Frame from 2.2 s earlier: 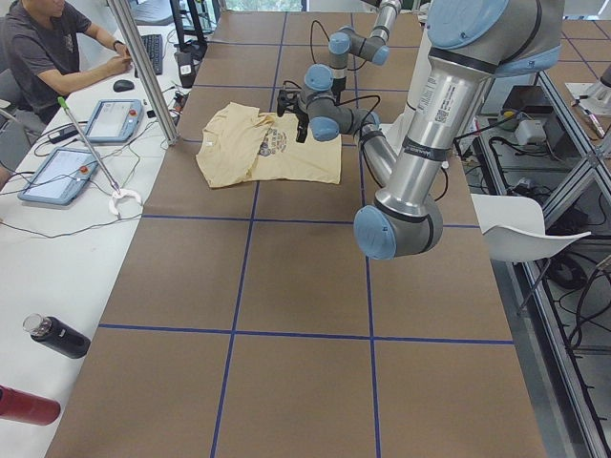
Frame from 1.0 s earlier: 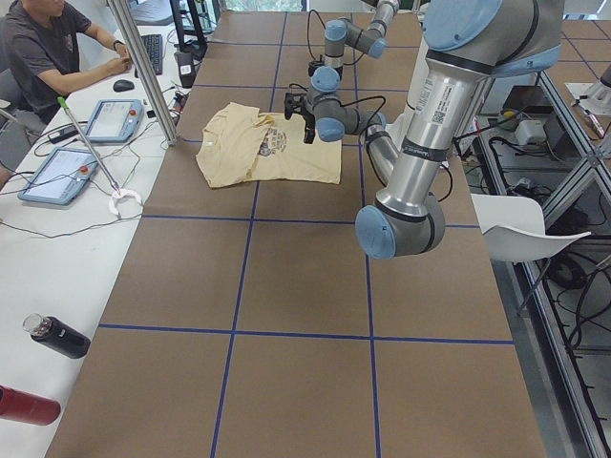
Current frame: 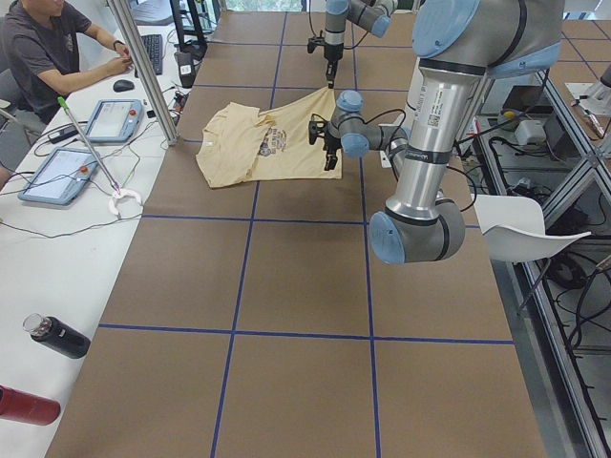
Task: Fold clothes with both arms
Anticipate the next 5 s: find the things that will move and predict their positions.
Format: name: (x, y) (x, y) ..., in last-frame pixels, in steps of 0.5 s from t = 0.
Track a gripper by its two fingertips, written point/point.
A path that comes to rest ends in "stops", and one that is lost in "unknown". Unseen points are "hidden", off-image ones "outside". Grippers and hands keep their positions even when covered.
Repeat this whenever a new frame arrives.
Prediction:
robot's left gripper: (326, 170)/(325, 151) (334, 177)/(333, 161) (340, 179)/(339, 165) (340, 179)/(340, 166) (339, 178)/(339, 166) (338, 178)/(337, 166) (337, 179)/(337, 168) (338, 181)/(337, 170) (338, 180)/(338, 171) (339, 176)/(339, 175) (340, 172)/(340, 171)

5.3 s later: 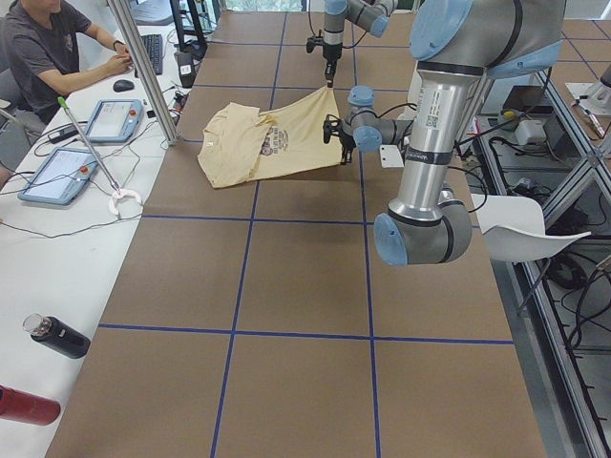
pale yellow T-shirt: (272, 139) (279, 141) (287, 142) (292, 143) (283, 144) (272, 143) (266, 144) stops
robot's left gripper: (343, 164)/(343, 164) (350, 163)/(350, 163) (361, 165)/(361, 165) (365, 160)/(365, 160) (339, 147)/(339, 146) (295, 139)/(295, 138) (268, 144)/(268, 143) (256, 141)/(256, 141) (246, 149)/(246, 149) (243, 155)/(243, 154) (243, 154)/(243, 154)
robot's right gripper: (331, 87)/(331, 87) (342, 92)/(342, 92) (359, 96)/(359, 96) (362, 96)/(362, 96) (338, 87)/(338, 87) (308, 76)/(309, 76) (286, 68)/(286, 68) (272, 75)/(272, 75) (269, 79)/(269, 79) (261, 86)/(261, 86) (253, 95)/(253, 95)

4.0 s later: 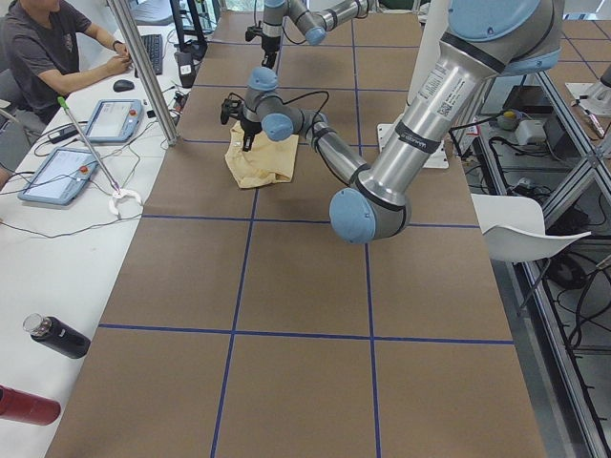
robot's left gripper: (246, 150)/(246, 149) (243, 155)/(243, 154) (243, 155)/(243, 154) (239, 165)/(239, 165) (238, 169)/(238, 169) (238, 167)/(238, 166) (230, 167)/(233, 152) (231, 168)/(236, 149) (239, 158)/(244, 138) (242, 151)/(246, 131) (242, 151)/(247, 131)
robot's right gripper: (269, 79)/(269, 79) (261, 86)/(261, 86) (253, 95)/(253, 95) (249, 98)/(249, 98) (249, 103)/(249, 103) (249, 104)/(249, 104) (245, 101)/(250, 93) (264, 98)/(269, 90) (294, 112)/(299, 104) (300, 117)/(305, 108) (298, 119)/(303, 110)

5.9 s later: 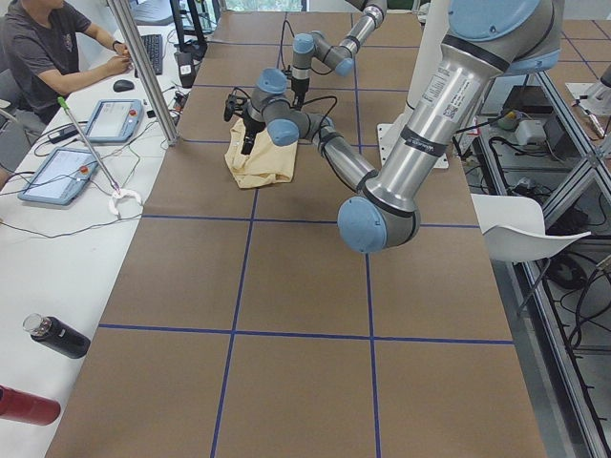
pale yellow T-shirt: (263, 146) (266, 146) (276, 146) (290, 147) (302, 148) (312, 149) stops
robot's left gripper: (243, 154)/(248, 133) (244, 154)/(248, 133) (244, 153)/(248, 133) (245, 155)/(250, 134) (246, 156)/(250, 135) (257, 160)/(261, 140) (283, 171)/(286, 151) (287, 179)/(289, 159) (282, 182)/(284, 162) (274, 178)/(279, 159) (271, 175)/(281, 158)
robot's right gripper: (298, 117)/(299, 116) (301, 115)/(301, 115) (323, 122)/(323, 121) (354, 136)/(354, 136) (368, 143)/(369, 143) (345, 136)/(349, 131) (306, 115)/(315, 110) (297, 109)/(306, 105) (293, 106)/(302, 102) stops

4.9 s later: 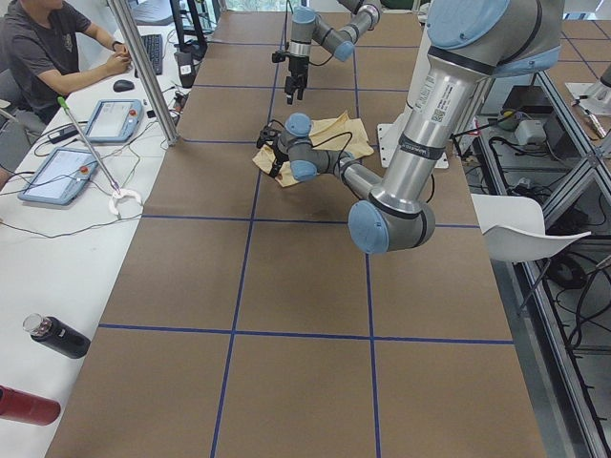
pale yellow T-shirt: (312, 149) (312, 149) (312, 149) (312, 149) (312, 149) (310, 149) (302, 150) (297, 151) (291, 152) stops
robot's left gripper: (272, 175)/(280, 157) (272, 177)/(281, 161) (274, 179)/(283, 164) (276, 179)/(283, 166) (280, 174)/(280, 173) (276, 173)/(276, 172) (260, 166)/(260, 165) (244, 157)/(244, 157) (237, 157)/(238, 156) (226, 158)/(233, 145) (228, 163)/(238, 145)

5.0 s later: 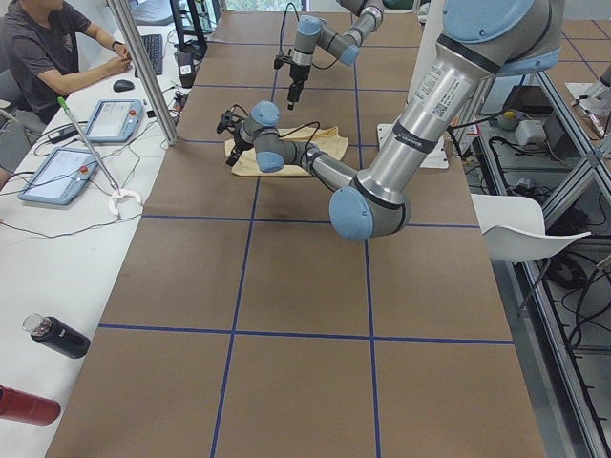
robot's left gripper: (229, 163)/(239, 145) (242, 174)/(253, 155) (245, 181)/(256, 162) stops
robot's right gripper: (291, 110)/(296, 102) (306, 123)/(306, 111) (314, 137)/(311, 122) (315, 139)/(311, 123) (314, 135)/(310, 120) (312, 125)/(307, 110) (309, 121)/(304, 106) (290, 125)/(286, 110) (274, 132)/(271, 117) (273, 131)/(270, 115) (272, 124)/(269, 109)

